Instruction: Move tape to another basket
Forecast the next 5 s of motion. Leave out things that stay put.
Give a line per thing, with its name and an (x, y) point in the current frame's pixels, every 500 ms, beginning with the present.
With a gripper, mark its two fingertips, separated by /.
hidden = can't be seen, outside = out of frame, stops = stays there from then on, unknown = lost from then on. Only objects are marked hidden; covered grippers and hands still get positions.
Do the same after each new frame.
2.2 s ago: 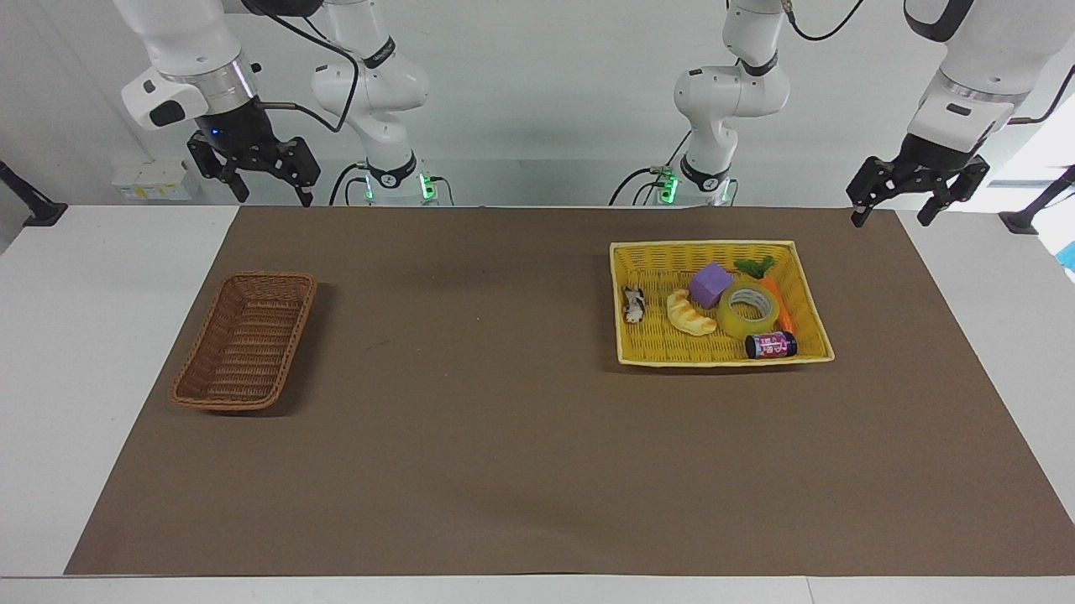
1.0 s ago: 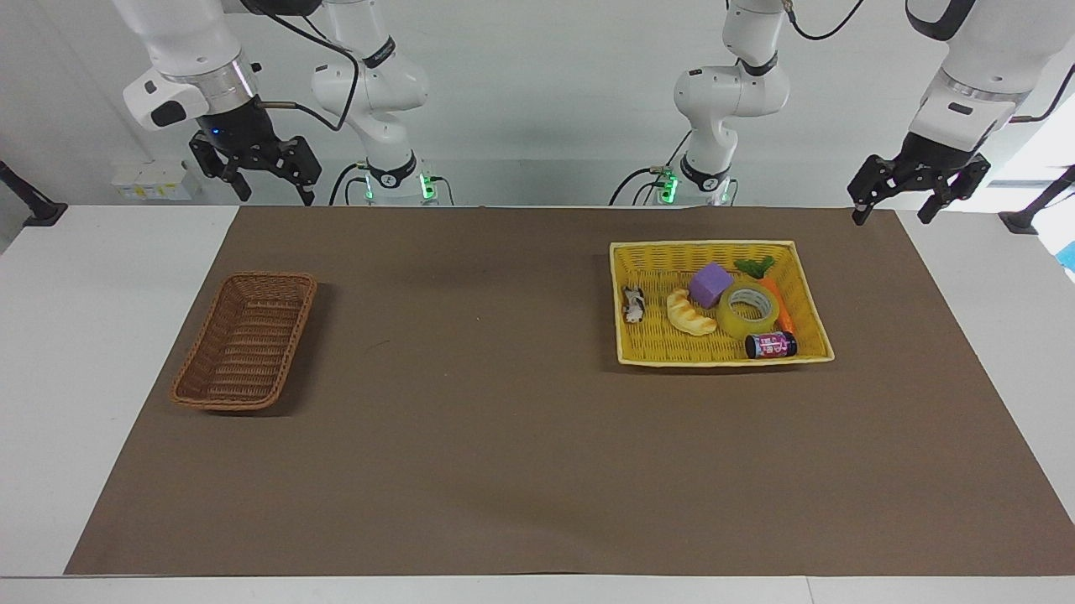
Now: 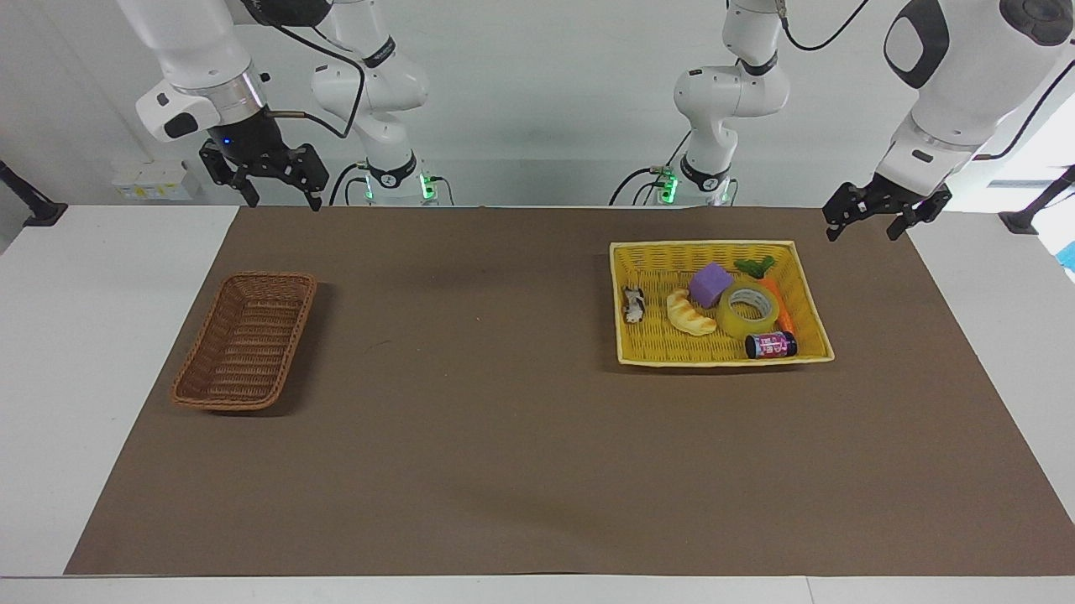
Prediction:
robot's left gripper: (832, 242)/(887, 240) (819, 246)/(871, 244) (796, 265)/(844, 264) (772, 284)/(818, 284) (749, 297)/(792, 299) (747, 300)/(789, 299) (746, 316)/(786, 309) (749, 317)/(786, 309) (762, 308)/(771, 305) (774, 300)/(784, 297) (794, 294)/(804, 291)
robot's right gripper: (258, 204)/(316, 208) (259, 206)/(317, 209) (259, 210)/(317, 213) (259, 211)/(317, 214) (259, 211)/(317, 214) (260, 211)/(318, 214) (265, 207)/(323, 209) (267, 203)/(325, 203) (267, 197)/(325, 196) (266, 197)/(324, 195) (302, 196)/(356, 190)

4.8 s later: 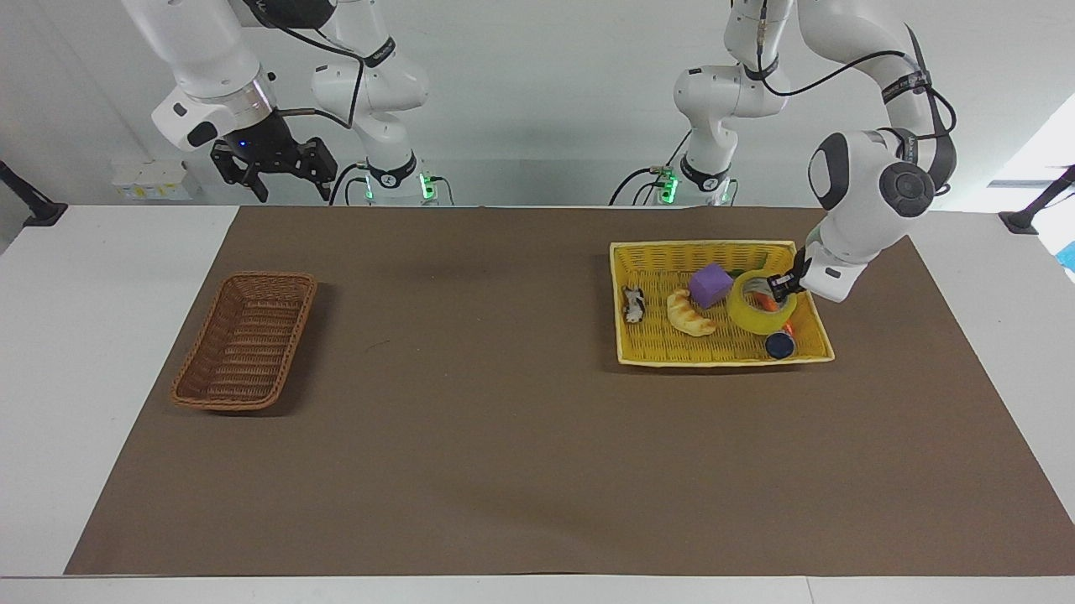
yellow tape roll: (761, 302) (769, 300) (706, 293) (575, 267) (521, 246) (510, 236) (495, 218) (493, 216) (479, 211) (419, 208) (316, 212)
small dark can with pink label: (779, 342) (744, 341) (726, 332) stops
robot's left gripper: (785, 296)/(795, 293) (776, 294)/(786, 292) (701, 280)/(711, 278) (590, 262)/(600, 260) (540, 246)/(550, 244) (529, 227)/(539, 227) (517, 214)/(526, 212) (512, 208)/(521, 207) (515, 185)/(549, 184) (585, 209)/(617, 200) (682, 241)/(721, 235)
robot's right gripper: (280, 198)/(337, 193) (342, 192)/(395, 187) (400, 193)/(451, 186) (458, 210)/(506, 202) (460, 219)/(507, 206) (451, 224)/(495, 206) (448, 224)/(490, 206) (471, 218)/(485, 213) (462, 222)/(463, 221) (410, 216)/(411, 216) (304, 217)/(305, 217)

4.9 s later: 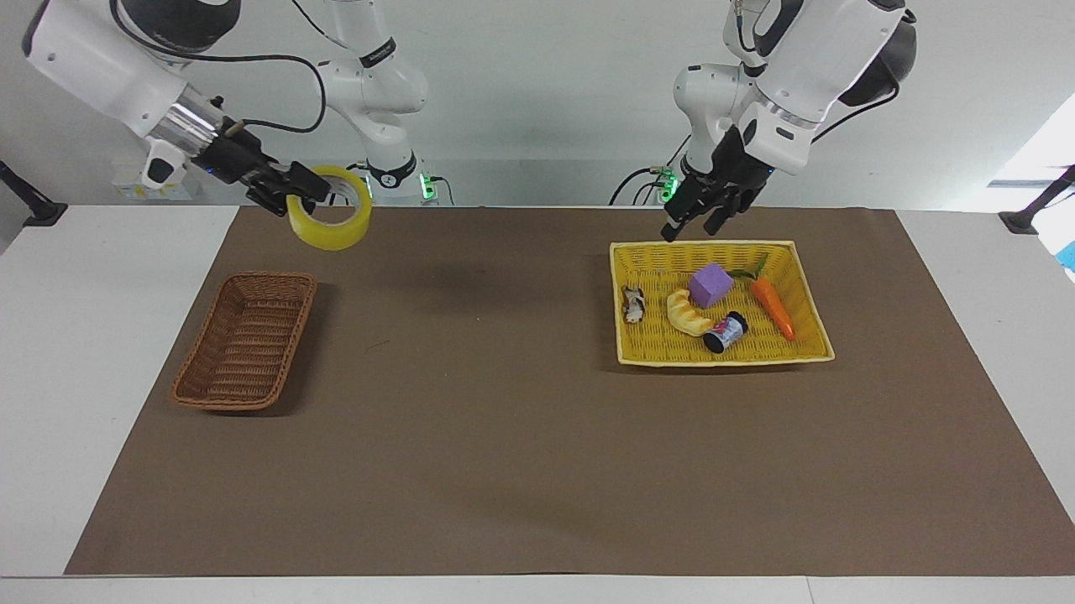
yellow tape roll: (329, 208) (255, 229) (244, 312) (251, 320) (256, 325) (259, 326) (259, 327) (255, 333) stops
robot's left gripper: (665, 236)/(702, 229) (695, 245)/(739, 239) (688, 240)/(734, 235) (673, 232)/(720, 229) (669, 226)/(717, 223) (691, 228)/(739, 224) (821, 215)/(869, 214) (853, 203)/(909, 201) (859, 183)/(919, 183) stops
robot's right gripper: (329, 216)/(330, 215) (240, 267)/(241, 267) (242, 316)/(243, 316) (251, 328)/(252, 328) (252, 329)/(253, 329) (251, 329)/(257, 328) (235, 328)/(265, 325) (205, 339)/(244, 331) (208, 332)/(260, 326) (268, 297)/(322, 300) (228, 215)/(285, 220)

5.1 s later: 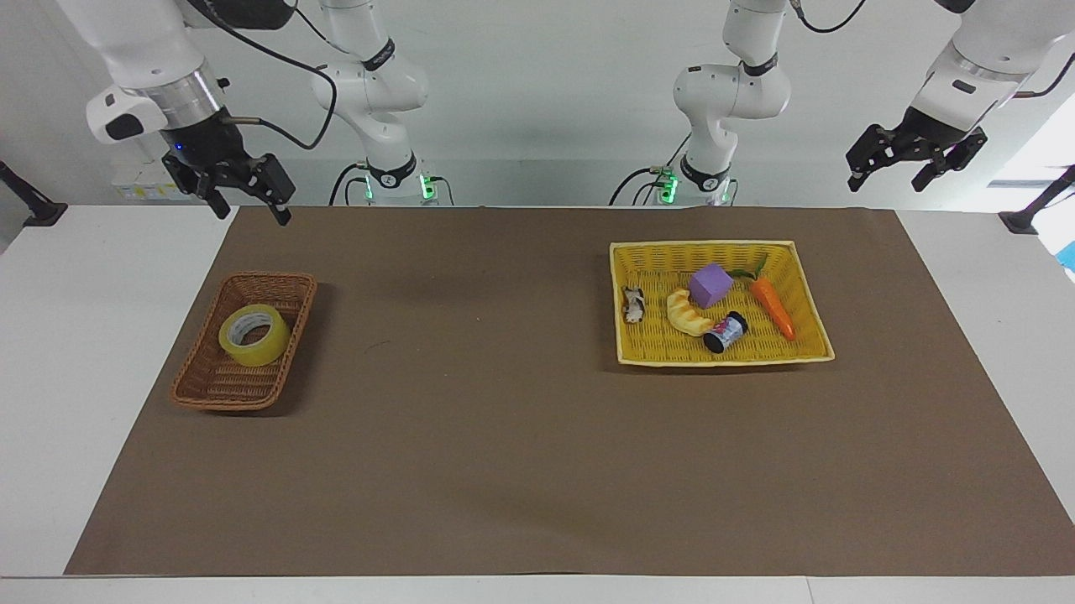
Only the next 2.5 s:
robot's left gripper: (858, 186)/(917, 185) (848, 182)/(908, 181) (850, 186)/(910, 186) (848, 214)/(908, 215) stops

